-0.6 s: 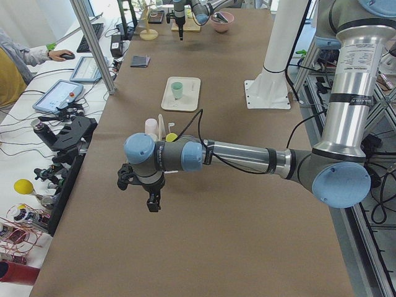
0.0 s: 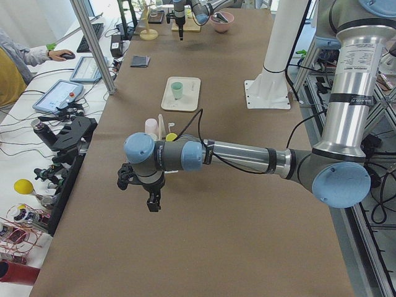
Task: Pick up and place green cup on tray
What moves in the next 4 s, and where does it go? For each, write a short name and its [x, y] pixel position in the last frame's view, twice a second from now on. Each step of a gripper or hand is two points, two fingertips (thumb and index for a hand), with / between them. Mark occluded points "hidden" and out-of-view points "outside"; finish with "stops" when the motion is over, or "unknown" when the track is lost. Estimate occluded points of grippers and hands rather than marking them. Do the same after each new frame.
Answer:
human hand: [66, 60]/[72, 54] [65, 60]/[72, 55] [65, 61]/[72, 55] [59, 62]/[65, 59] [47, 64]/[50, 64] [36, 67]/[36, 70] [31, 69]/[30, 74] [35, 71]/[33, 76] [37, 71]/[36, 75]
robot's right gripper: [183, 41]/[183, 34] [183, 41]/[183, 34] [183, 41]/[183, 34] [184, 42]/[184, 36] [185, 45]/[185, 38] [180, 37]/[180, 30] [182, 21]/[182, 14] [190, 9]/[190, 3] [196, 3]/outside

